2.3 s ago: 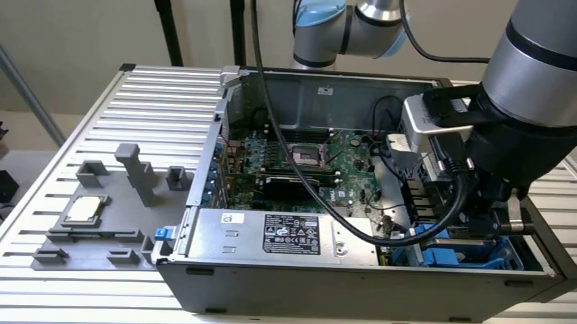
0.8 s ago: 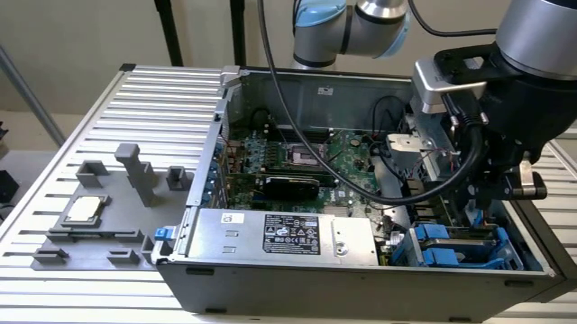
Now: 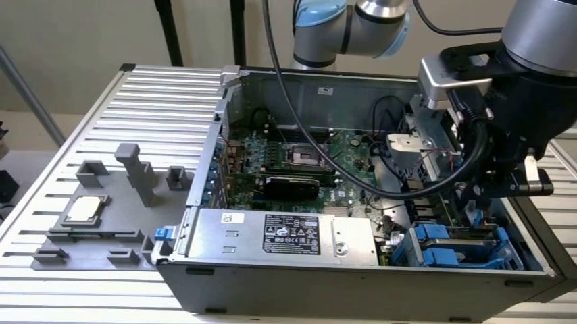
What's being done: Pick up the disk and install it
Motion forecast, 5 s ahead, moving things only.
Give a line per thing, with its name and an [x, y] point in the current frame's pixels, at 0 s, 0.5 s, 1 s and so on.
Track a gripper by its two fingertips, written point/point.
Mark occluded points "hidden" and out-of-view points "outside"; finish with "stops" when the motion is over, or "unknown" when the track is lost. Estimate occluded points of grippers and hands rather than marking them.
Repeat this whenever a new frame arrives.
gripper: [466, 181]/[471, 193] [469, 179]/[476, 195] [473, 179]/[481, 196] [476, 181]/[483, 197] [476, 184]/[483, 201] [475, 188]/[481, 204] [476, 192]/[479, 202] [476, 192]/[479, 202] [477, 196]/[478, 201] [472, 198]/[474, 203] [462, 201]/[463, 205]

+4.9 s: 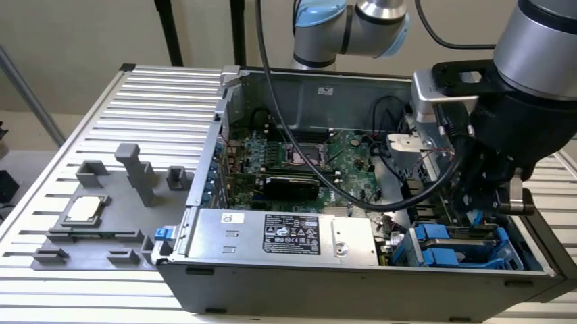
gripper: [462, 200]/[463, 204] [466, 205]/[467, 210] [470, 212]/[471, 217] [468, 215]/[470, 220] [466, 218]/[468, 223] [465, 219]/[467, 224] [464, 221]/[466, 226] stops

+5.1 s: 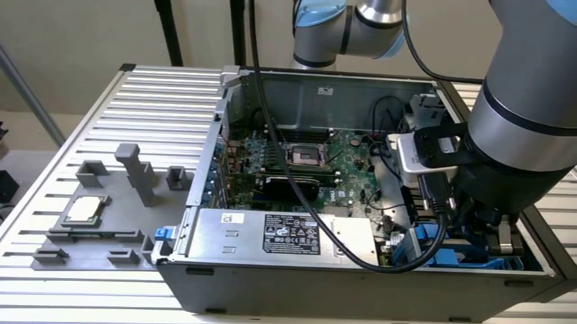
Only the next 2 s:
gripper: [461, 223]/[463, 228] [462, 219]/[466, 230] [461, 214]/[464, 226] [456, 213]/[459, 223] [458, 217]/[458, 217]

